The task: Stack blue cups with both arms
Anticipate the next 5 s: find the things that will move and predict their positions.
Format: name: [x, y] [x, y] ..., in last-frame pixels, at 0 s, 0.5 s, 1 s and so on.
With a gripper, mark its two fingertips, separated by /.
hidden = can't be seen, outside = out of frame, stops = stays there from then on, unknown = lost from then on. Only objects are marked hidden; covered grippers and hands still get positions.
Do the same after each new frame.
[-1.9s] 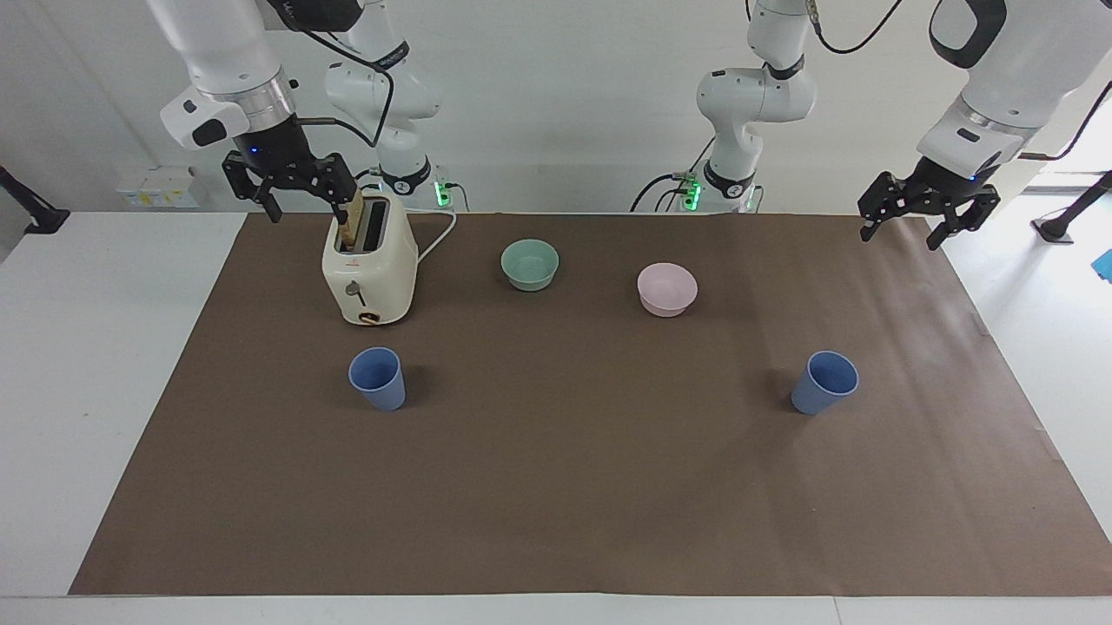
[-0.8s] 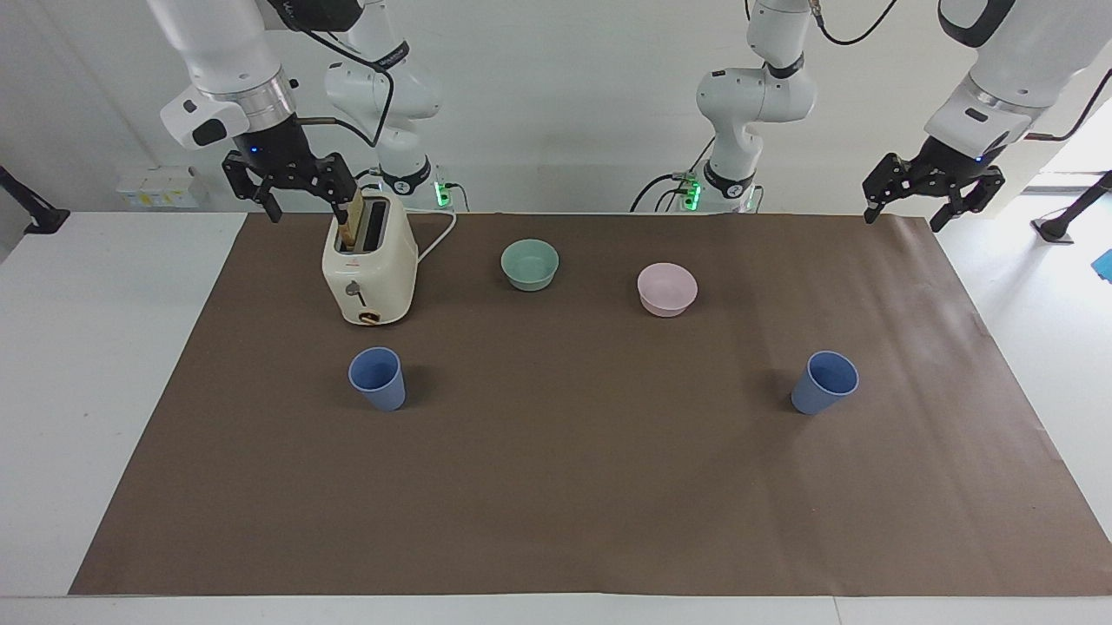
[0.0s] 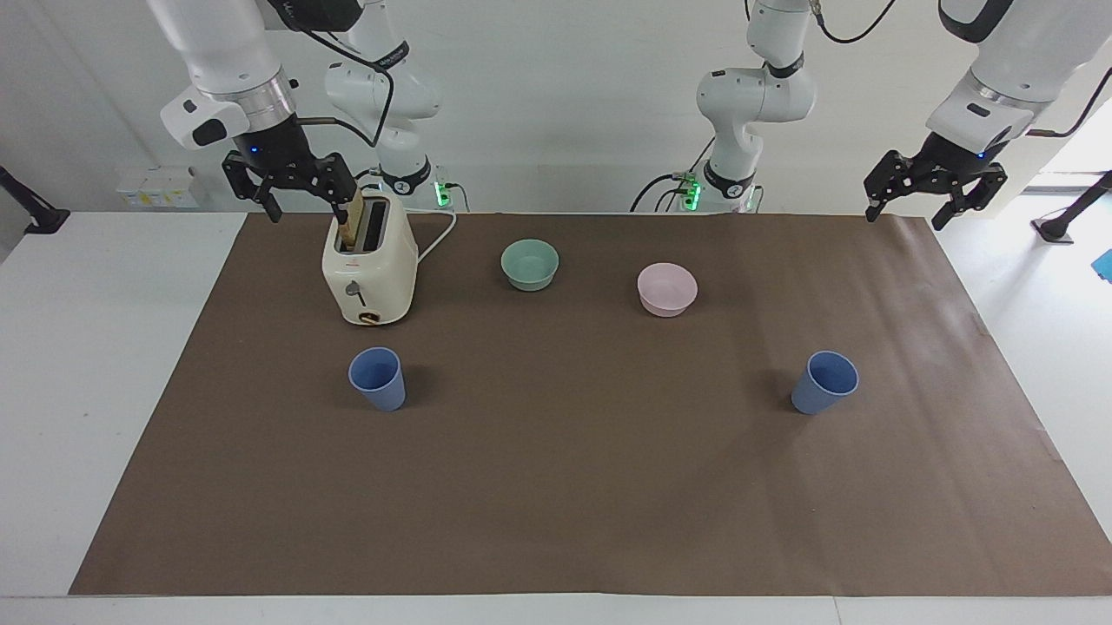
robot's left gripper: [874, 218]/[936, 224] [871, 242]/[932, 249] [868, 246]/[929, 252] [868, 246]/[929, 253] [872, 249]/[935, 257] [873, 253]/[936, 261] [871, 256]/[932, 263] [866, 262]/[927, 268] [865, 272]/[925, 278] [857, 299]/[914, 304] [841, 331]/[895, 335]

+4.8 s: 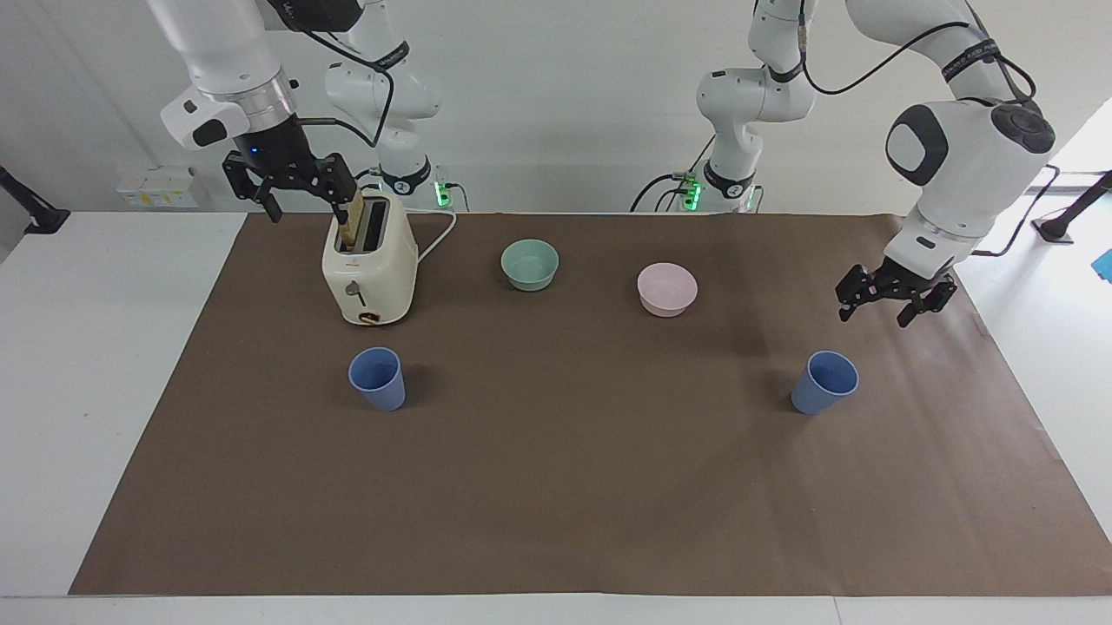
blue cup: [825, 382] [825, 382] [825, 382] [825, 382] [823, 383] [817, 376] [732, 374] [655, 371] [606, 370] stops
robot's left gripper: [847, 319]/[902, 323] [834, 355]/[887, 359] [833, 380]/[884, 382] [825, 387]/[864, 388] [843, 389]/[845, 389] [848, 381]/[850, 381] [746, 379]/[749, 379] [666, 375]/[668, 375] [622, 374]/[624, 374] [612, 370]/[653, 369] [684, 315]/[735, 315]
robot's right gripper: [279, 219]/[341, 221] [279, 219]/[341, 221] [279, 219]/[341, 221] [279, 219]/[341, 221] [279, 219]/[341, 221] [279, 219]/[341, 221] [279, 219]/[341, 221] [286, 239]/[346, 241] [308, 305]/[363, 306] [328, 362]/[378, 363] [344, 376]/[380, 377]

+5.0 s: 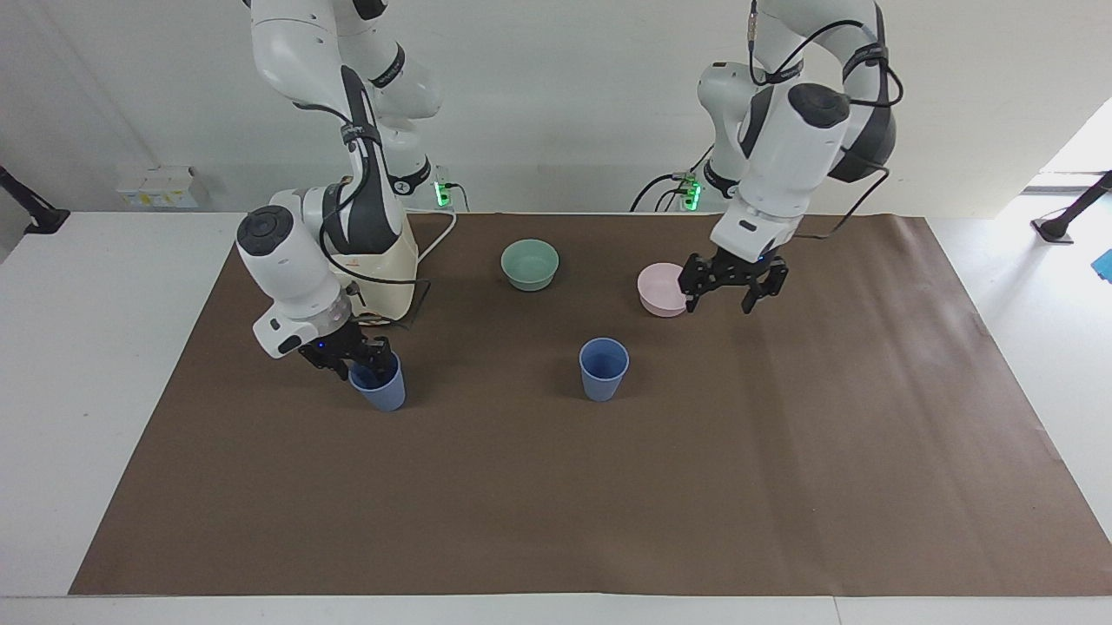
blue cup: [377, 379] [386, 375] [442, 344] [552, 309] [605, 316] [605, 331] [605, 336] [605, 344] [605, 354] [605, 363] [605, 363]
robot's left gripper: [694, 310]/[746, 311] [806, 278]/[863, 281] [848, 268]/[908, 270] [844, 271]/[904, 273] [843, 260]/[902, 262] [845, 255]/[904, 257] stops
robot's right gripper: [347, 377]/[379, 377] [362, 377]/[364, 377] [416, 344]/[418, 344] [528, 305]/[530, 305] [580, 313]/[582, 313] [580, 329]/[582, 329] [582, 334]/[584, 335] [581, 340]/[582, 340] [580, 349]/[582, 350] [565, 351]/[595, 354] [534, 334]/[587, 340]

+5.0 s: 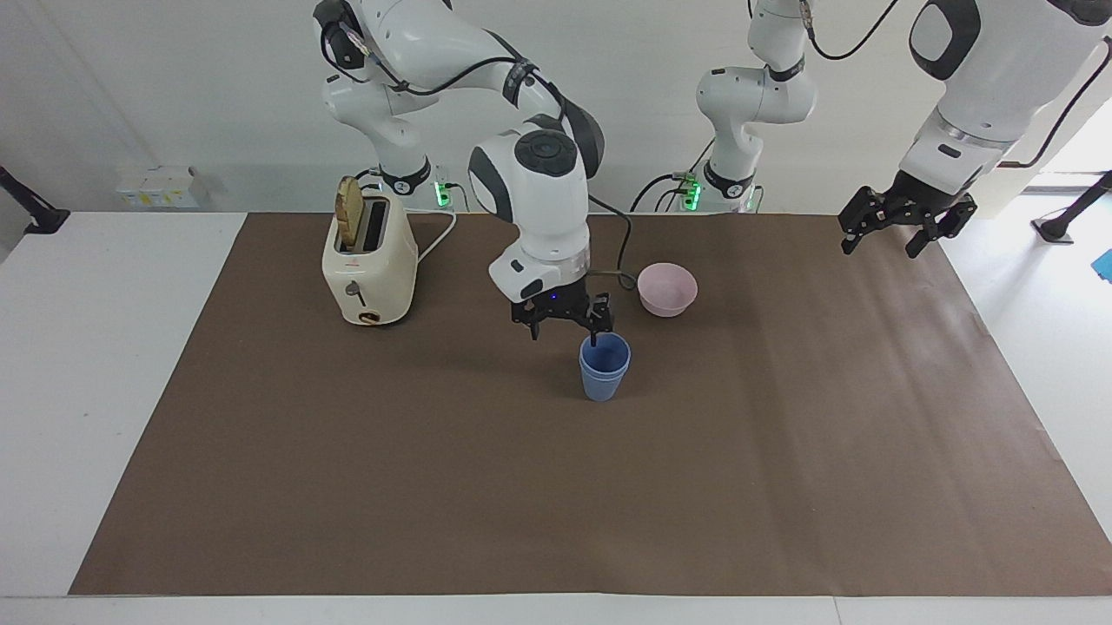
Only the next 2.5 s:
robot's right gripper: [538, 337]/[591, 343] [455, 303]/[514, 307] [343, 284]/[408, 283] [316, 275]/[381, 276] [277, 246]/[342, 251] [286, 258]/[351, 262]

